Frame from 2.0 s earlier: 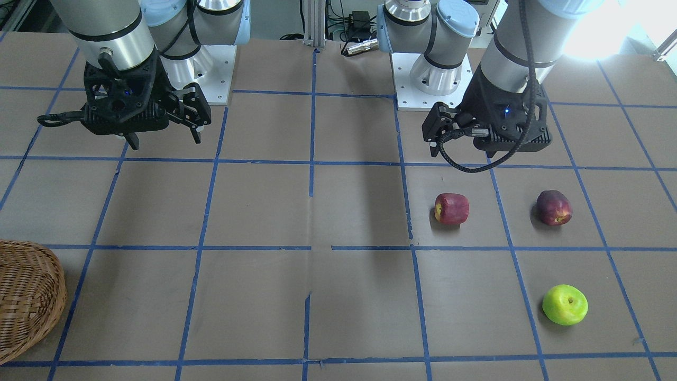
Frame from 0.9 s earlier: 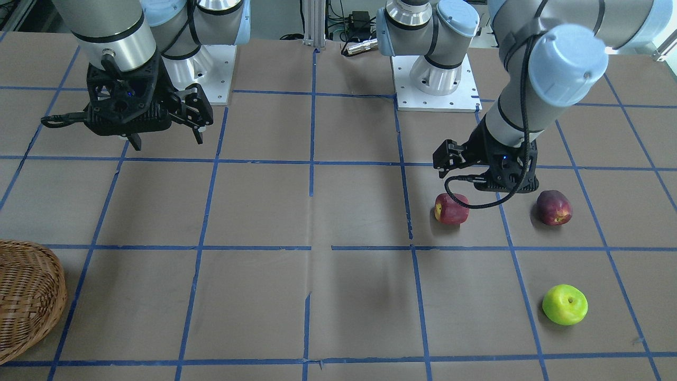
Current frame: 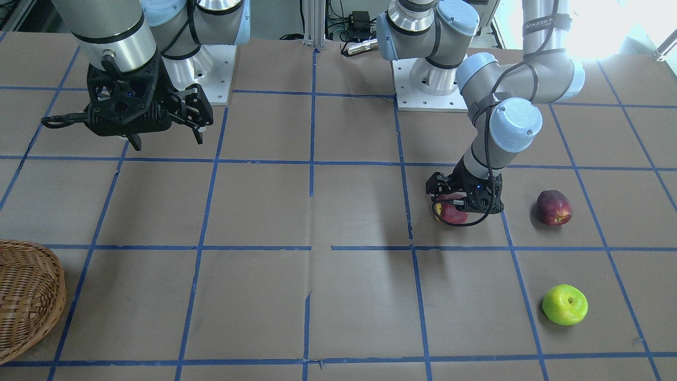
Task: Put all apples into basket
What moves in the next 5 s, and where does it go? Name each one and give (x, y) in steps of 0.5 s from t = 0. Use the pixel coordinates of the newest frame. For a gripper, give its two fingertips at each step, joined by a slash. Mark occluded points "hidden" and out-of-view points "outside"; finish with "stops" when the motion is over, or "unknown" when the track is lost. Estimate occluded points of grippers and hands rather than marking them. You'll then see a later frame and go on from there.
red apple: (452, 208) (422, 212) (393, 216) (335, 220) (304, 221) (298, 222) (293, 222) (290, 222) (290, 222) (273, 225) (188, 239)
dark red apple: (553, 207) (553, 207) (553, 207) (553, 207) (553, 207) (553, 207) (553, 207) (553, 207) (553, 207) (545, 210) (501, 222)
robot's left gripper: (468, 201)/(433, 199) (464, 211)/(437, 209) (423, 212)/(397, 212) (340, 217)/(314, 214) (312, 222)/(278, 215) (343, 232)/(303, 227) (456, 240)/(415, 239) (559, 225)/(518, 221) (591, 208)/(555, 203) (570, 208)/(539, 203) (561, 214)/(534, 209)
robot's right gripper: (199, 142)/(143, 147) (199, 142)/(143, 147) (198, 141)/(142, 146) (198, 143)/(141, 148) (198, 154)/(141, 160) (218, 190)/(171, 194) (272, 213)/(230, 212) (301, 221)/(262, 215) (303, 224)/(267, 218) (302, 226)/(269, 220) (289, 235)/(262, 230)

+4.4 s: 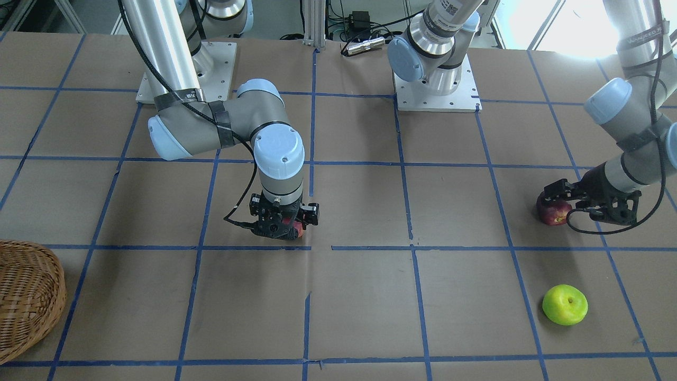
red apple: (290, 222) (205, 236) (120, 251) (35, 265) (24, 274) (24, 282) hidden hidden hidden hidden hidden
dark red apple: (553, 207) (510, 220) (467, 232) (423, 245) (378, 256) (332, 267) (325, 274) (324, 282) (320, 277) (319, 275) (317, 272)
robot's left gripper: (574, 207)/(542, 202) (561, 213)/(533, 208) (553, 222)/(523, 216) (450, 247)/(416, 243) (371, 256)/(337, 254) (348, 267)/(313, 265) (334, 265)/(299, 263) (335, 260)/(294, 258) (353, 252)/(310, 250) (449, 250)/(405, 246) (554, 265)/(513, 258)
robot's right gripper: (303, 225)/(268, 219) (295, 232)/(268, 227) (204, 254)/(173, 247) (58, 265)/(24, 261) (19, 274)/outside (20, 277)/outside (22, 275)/outside (44, 266)/(7, 266) (134, 258)/(82, 263) (257, 246)/(210, 244) (334, 252)/(290, 255)

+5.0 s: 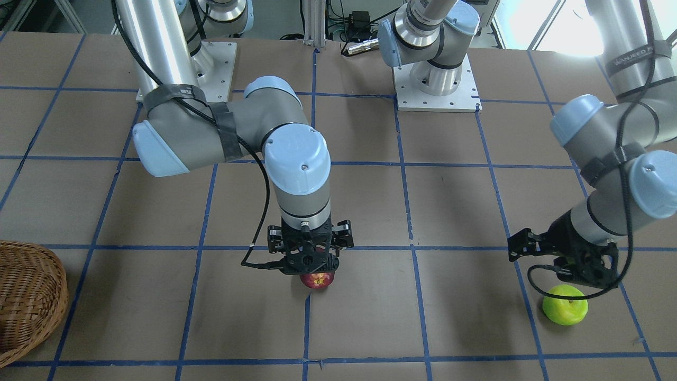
dark red apple: (317, 272) (318, 272) (318, 273) (304, 275) (217, 284) (129, 293) (44, 302) (32, 304) (20, 306) stops
green apple: (565, 305) (565, 307) (565, 309) (558, 308) (517, 295) (476, 282) (436, 270) (402, 270) (368, 270) (338, 267) (309, 265)
robot's left gripper: (550, 264)/(509, 257) (595, 290)/(553, 279) (584, 306)/(545, 295) (576, 312)/(542, 304) (540, 292)/(505, 287) (484, 274)/(449, 273) (451, 267)/(416, 270) (430, 262)/(396, 267) (383, 263)/(347, 267) (339, 265)/(304, 266) (331, 263)/(291, 266)
robot's right gripper: (331, 252)/(287, 254) (343, 260)/(301, 263) (340, 267)/(300, 270) (336, 269)/(300, 272) (316, 278)/(280, 279) (209, 283)/(169, 284) (73, 292)/(26, 302) (37, 296)/outside (46, 274)/outside (94, 258)/(42, 272) (172, 244)/(122, 254)

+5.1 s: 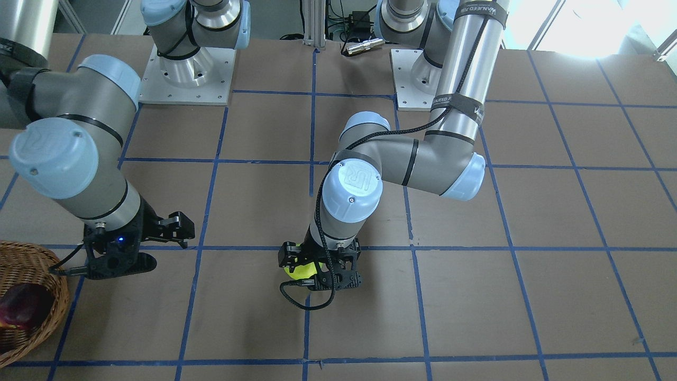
green apple: (303, 265) (306, 263) (309, 262) (312, 261) (312, 260) (312, 260) (306, 261) (270, 266) hidden hidden hidden
robot's left gripper: (335, 266)/(295, 269) (416, 285)/(374, 285) (483, 263)/(437, 261) (506, 239)/(455, 240) (506, 235)/(454, 237) (497, 216)/(447, 219) (496, 208)/(446, 211) (488, 199)/(439, 202) (484, 174)/(434, 178) (475, 161)/(424, 164) (476, 161)/(425, 164)
robot's right gripper: (183, 243)/(135, 252) (230, 243)/(184, 248) (298, 252)/(256, 251) (324, 253)/(284, 252) (333, 258)/(292, 258) (332, 258)/(292, 260) (330, 259)/(292, 260) (293, 263)/(255, 265) (155, 276)/(110, 283) (41, 287)/outside outside

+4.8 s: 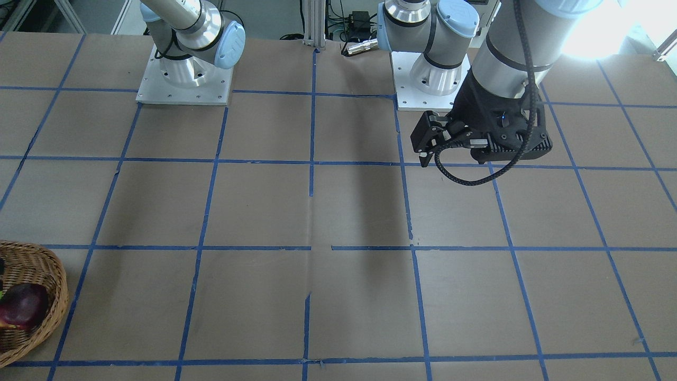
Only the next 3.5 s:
robot's right gripper: outside outside outside outside (92, 146)/(33, 158) (180, 138)/(121, 141) (199, 142)/(141, 144) (200, 142)/(142, 145)

